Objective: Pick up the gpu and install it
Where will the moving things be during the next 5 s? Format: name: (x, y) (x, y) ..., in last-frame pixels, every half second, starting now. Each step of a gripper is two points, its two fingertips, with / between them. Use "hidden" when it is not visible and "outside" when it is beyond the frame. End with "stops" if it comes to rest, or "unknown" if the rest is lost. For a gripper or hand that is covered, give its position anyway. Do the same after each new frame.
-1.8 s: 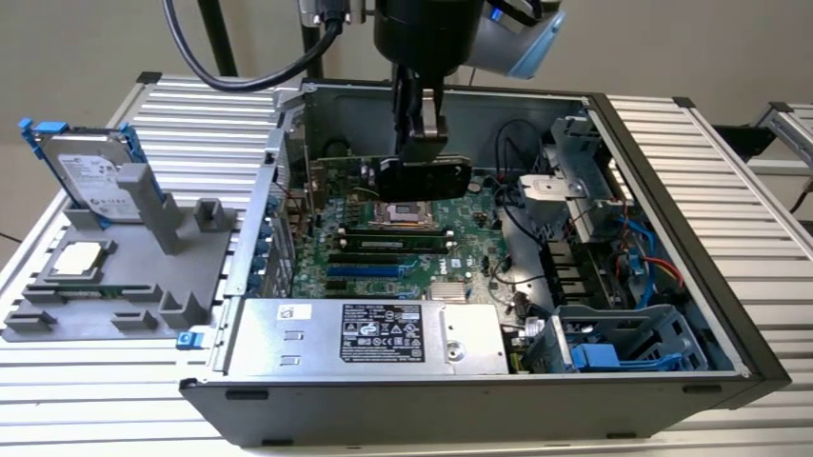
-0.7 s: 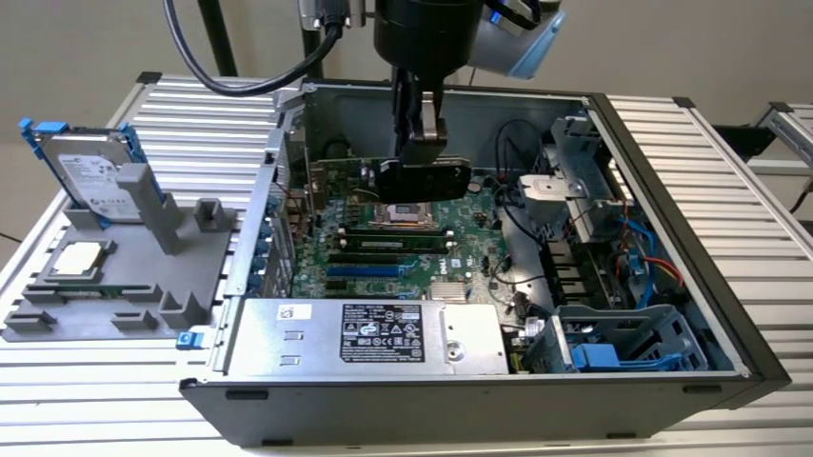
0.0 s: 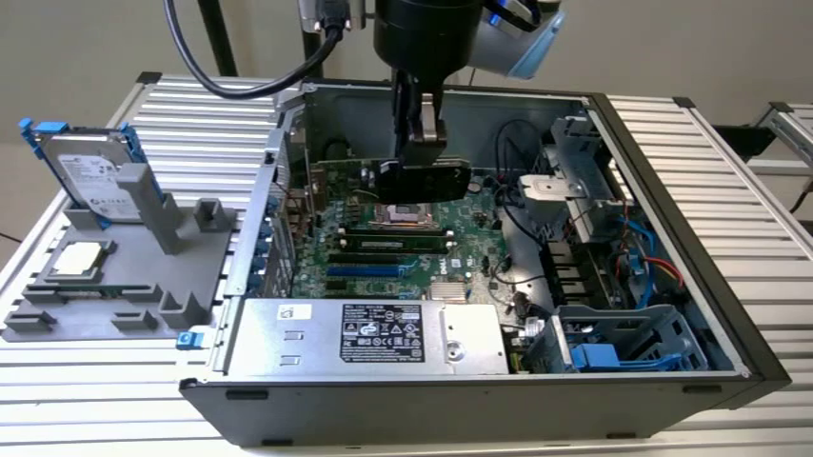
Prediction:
gripper: (405, 172)/(405, 172) (405, 172)/(405, 172) (405, 173)/(405, 173) (405, 175)/(405, 175) (405, 177)/(405, 177) (405, 180)/(405, 180) (405, 181)/(405, 181) stops

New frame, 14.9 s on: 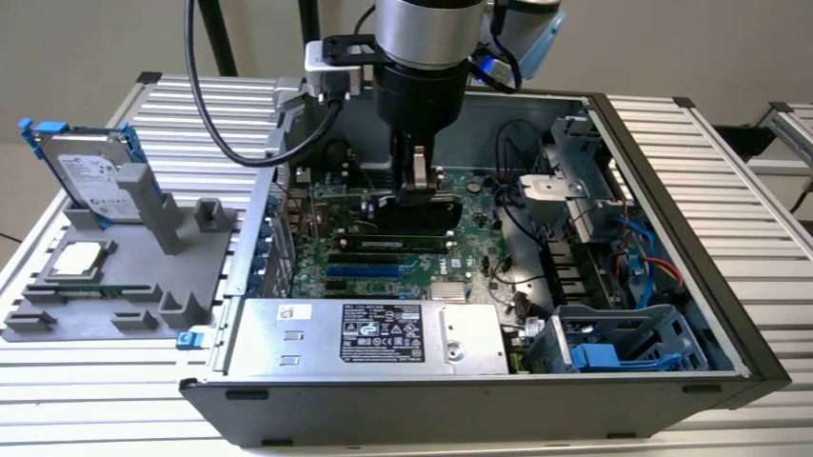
graphics card with black cooler: (387, 215) (386, 219) (385, 223) (384, 228) (382, 229) (379, 230) (377, 233) (374, 236) (372, 239) (369, 241) (367, 244)
gripper: (402, 205)/(402, 205) (402, 210)/(402, 210) (401, 215)/(401, 215) (400, 219)/(400, 219) (399, 221)/(399, 221) (397, 222)/(397, 222) (391, 223)/(391, 223) (388, 226)/(388, 226) (388, 230)/(388, 230) (386, 235)/(386, 235) (382, 238)/(382, 238)

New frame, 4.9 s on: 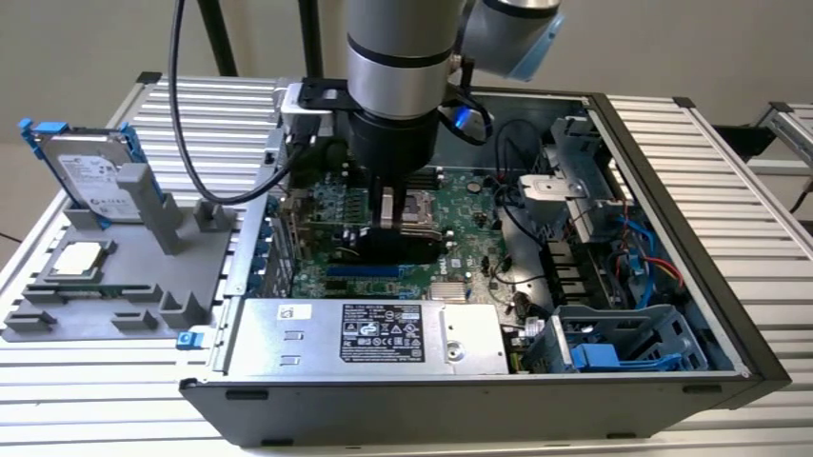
graphics card with black cooler: (367, 244) (365, 245) (362, 247) (359, 248) (357, 249) stops
gripper: (383, 238)/(383, 238) (379, 240)/(379, 240) (377, 241)/(377, 241) (374, 243)/(374, 243) (373, 245)/(373, 245) stops

